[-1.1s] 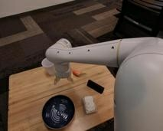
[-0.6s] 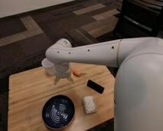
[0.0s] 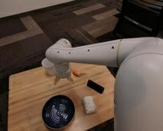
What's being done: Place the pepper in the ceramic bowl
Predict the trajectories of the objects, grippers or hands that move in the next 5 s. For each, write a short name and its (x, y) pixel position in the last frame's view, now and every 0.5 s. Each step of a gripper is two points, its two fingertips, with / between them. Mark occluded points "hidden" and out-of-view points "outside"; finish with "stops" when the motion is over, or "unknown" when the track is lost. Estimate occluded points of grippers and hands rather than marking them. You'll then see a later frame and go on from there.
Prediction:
robot's right gripper: (57, 86)/(73, 85) (57, 86)/(73, 85) (57, 86)/(73, 85) (57, 86)/(73, 85) (57, 86)/(73, 85) (57, 86)/(73, 85) (66, 85)/(81, 82) (72, 83)/(84, 73) (74, 86)/(81, 74) (76, 83)/(82, 71) (76, 79)/(80, 67)

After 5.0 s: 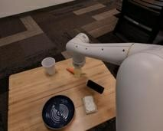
orange pepper: (75, 72) (75, 72) (75, 72) (73, 71) (64, 72) (52, 73) (48, 73) (38, 80) (40, 94) (45, 100) (50, 106)
robot's right gripper: (76, 79)/(80, 67) (75, 77)/(78, 67) (71, 78)/(74, 68) (73, 74)/(73, 73) (64, 74)/(64, 73) (48, 77)/(48, 76) (47, 77)/(46, 76) (37, 84)/(37, 83) (40, 98)/(39, 97) (48, 108)/(48, 107) (53, 114)/(52, 109)

